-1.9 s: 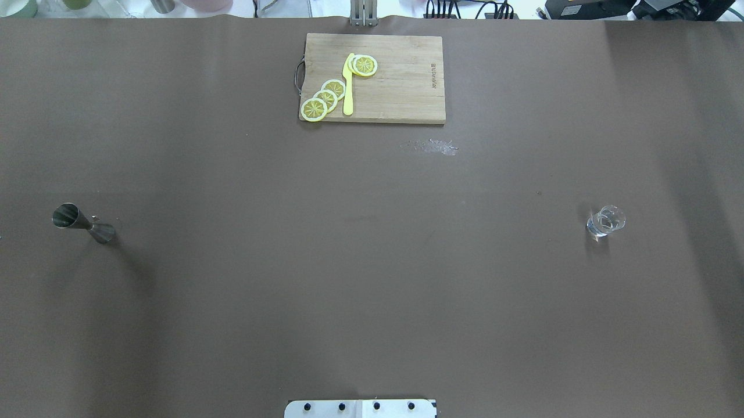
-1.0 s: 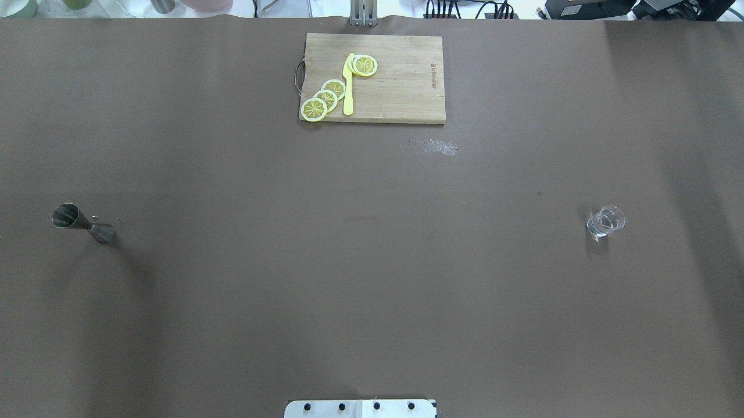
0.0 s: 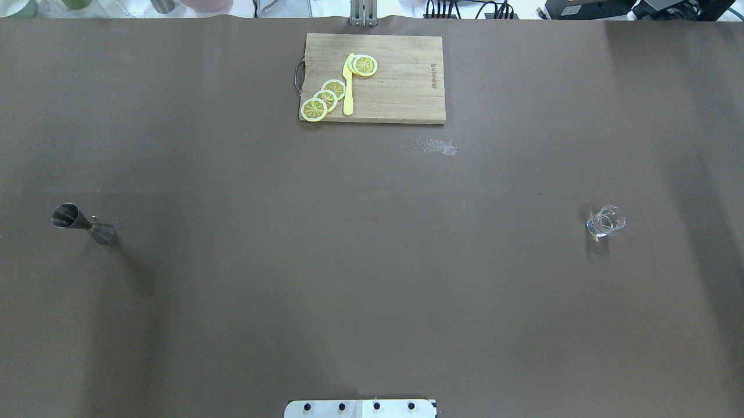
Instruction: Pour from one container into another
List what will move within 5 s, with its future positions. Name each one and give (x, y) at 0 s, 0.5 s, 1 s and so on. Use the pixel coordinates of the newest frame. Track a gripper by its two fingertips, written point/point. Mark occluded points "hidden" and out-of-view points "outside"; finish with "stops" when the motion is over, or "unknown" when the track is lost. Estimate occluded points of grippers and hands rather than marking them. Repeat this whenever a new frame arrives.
robot's right gripper: outside outside outside outside outside outside outside (743, 161)/outside (733, 168)/outside (713, 189)/(726, 164) (700, 219)/(706, 183)

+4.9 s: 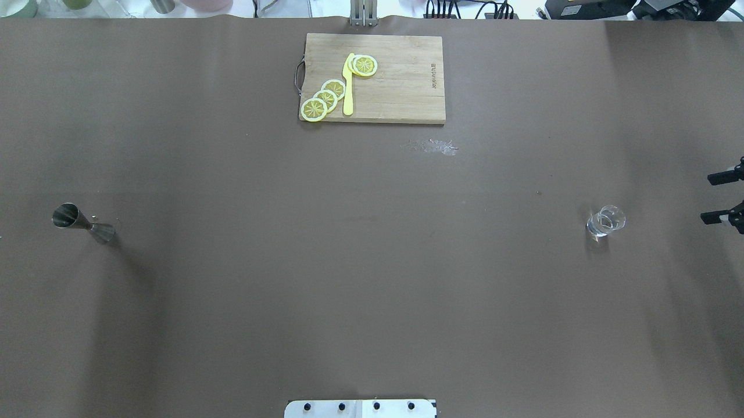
robot's left gripper: outside outside outside outside outside outside outside outside/(10, 284) outside/(1, 281) (13, 262)/(46, 285) (39, 276)/(76, 296)
robot's right gripper: (700, 216)/(707, 181) (698, 245)/(696, 203) (676, 252)/(676, 210) (664, 246)/(665, 205) (661, 254)/(660, 212) (644, 248)/(641, 206) (627, 248)/(623, 208) (617, 244)/(612, 204) (609, 238)/(605, 199) (606, 242)/(601, 206) (602, 243)/(597, 206)

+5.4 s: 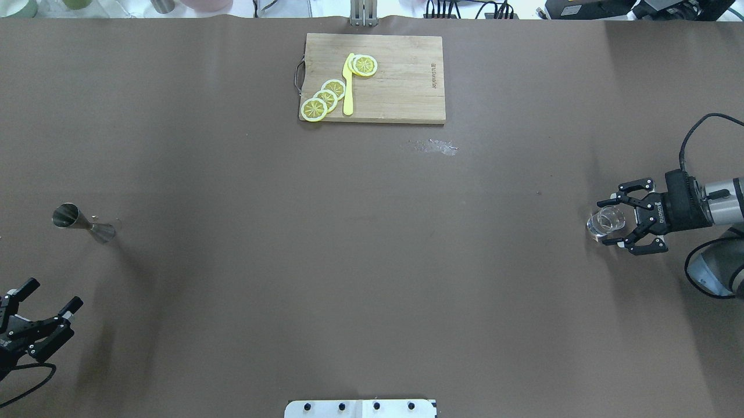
small clear glass cup: (606, 222) (606, 222) (606, 222) (607, 219) (608, 202) (611, 179) (613, 156) (605, 135) (596, 124) (589, 119) (583, 115)
robot's left gripper: (38, 282)/(79, 299) (27, 278)/(74, 292) (34, 274)/(79, 281) (42, 275)/(84, 279) (35, 259)/(80, 260) (40, 248)/(84, 247) (57, 243)/(93, 241) (49, 241)/(96, 238) (49, 231)/(96, 227) (56, 230)/(100, 224) (72, 224)/(101, 219)
robot's right gripper: (601, 242)/(596, 206) (599, 240)/(594, 208) (597, 238)/(593, 211) (595, 233)/(592, 212) (604, 219)/(602, 197) (610, 201)/(609, 179) (603, 174)/(602, 152) (592, 151)/(590, 129) (584, 143)/(582, 120) (575, 135)/(574, 112) (568, 129)/(566, 106)

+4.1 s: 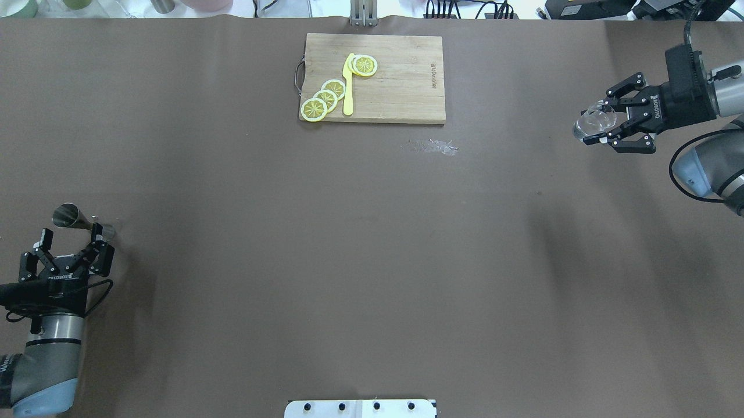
small clear glass cup: (594, 122) (587, 118) (581, 114) (574, 110) (569, 109) (563, 107) (556, 106) (549, 105) (539, 106) (529, 109) (513, 100)
steel jigger: (85, 223) (84, 222) (83, 221) (81, 221) (117, 211) (156, 200) (218, 183) (280, 166) (342, 151) (380, 135) (393, 125)
robot's left gripper: (50, 230)/(97, 225) (58, 229)/(100, 223) (75, 223)/(100, 218) (83, 215)/(93, 214) (96, 206)/(108, 205) (157, 196)/(169, 197) (223, 180)/(235, 182) (287, 164)/(299, 168) (350, 153)/(361, 159) (375, 131)/(385, 137) (382, 125)/(393, 130)
robot's right gripper: (582, 141)/(580, 118) (574, 133)/(572, 110) (566, 129)/(564, 106) (562, 129)/(561, 106) (557, 128)/(555, 104) (550, 127)/(548, 103) (546, 126)/(543, 101) (536, 129)/(532, 102) (516, 125)/(515, 97) (521, 137)/(518, 108) (508, 127)/(505, 99)

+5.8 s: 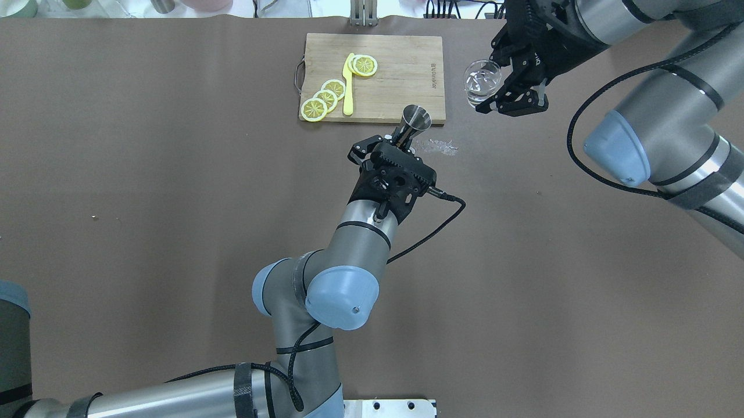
small clear glass cup: (484, 84) (469, 89) (456, 83) (445, 82) (435, 89) (434, 104) (443, 109) (448, 105) (445, 98) (441, 91) (436, 85)
robot's right gripper: (478, 110)/(476, 83) (465, 117)/(462, 90) (455, 108)/(453, 82) (448, 103)/(446, 76) (438, 114)/(435, 87) (437, 130)/(433, 102) (451, 135)/(445, 109) (456, 131)/(451, 105) (449, 122)/(444, 96) (451, 118)/(446, 93) (444, 113)/(440, 88)

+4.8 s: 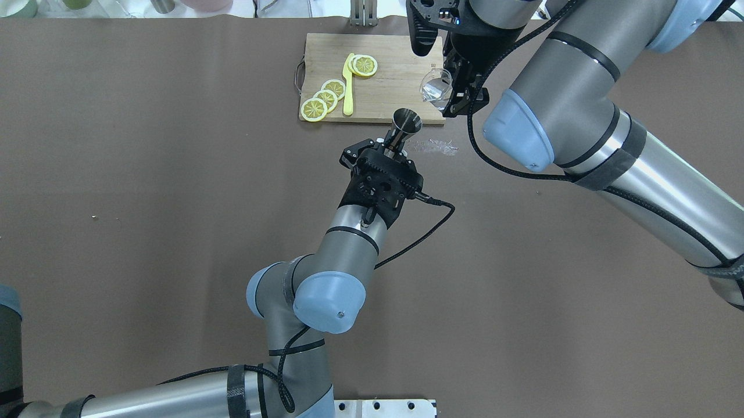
small clear glass cup: (438, 88) (432, 81) (429, 87) (432, 92) (428, 97) (430, 100) (431, 101) (431, 102) (443, 104) (475, 103) (515, 110)
steel jigger: (400, 132) (400, 132) (400, 132) (400, 132) (400, 132) (400, 132) (400, 132) (400, 132) (396, 132) (373, 132) (318, 133)
robot's left gripper: (392, 134)/(402, 139) (392, 134)/(402, 139) (391, 134)/(402, 139) (391, 134)/(402, 139) (391, 134)/(402, 139) (391, 134)/(402, 139) (392, 134)/(402, 139) (391, 134)/(401, 139) (389, 134)/(400, 140) (369, 132)/(380, 137) (316, 131)/(327, 136)
robot's right gripper: (447, 116)/(443, 91) (442, 108)/(438, 83) (442, 114)/(437, 89) (447, 118)/(441, 93) (445, 122)/(438, 96) (446, 125)/(438, 100) (448, 124)/(440, 99) (448, 126)/(439, 101) (455, 128)/(447, 103) (483, 126)/(475, 100) (515, 133)/(507, 106)

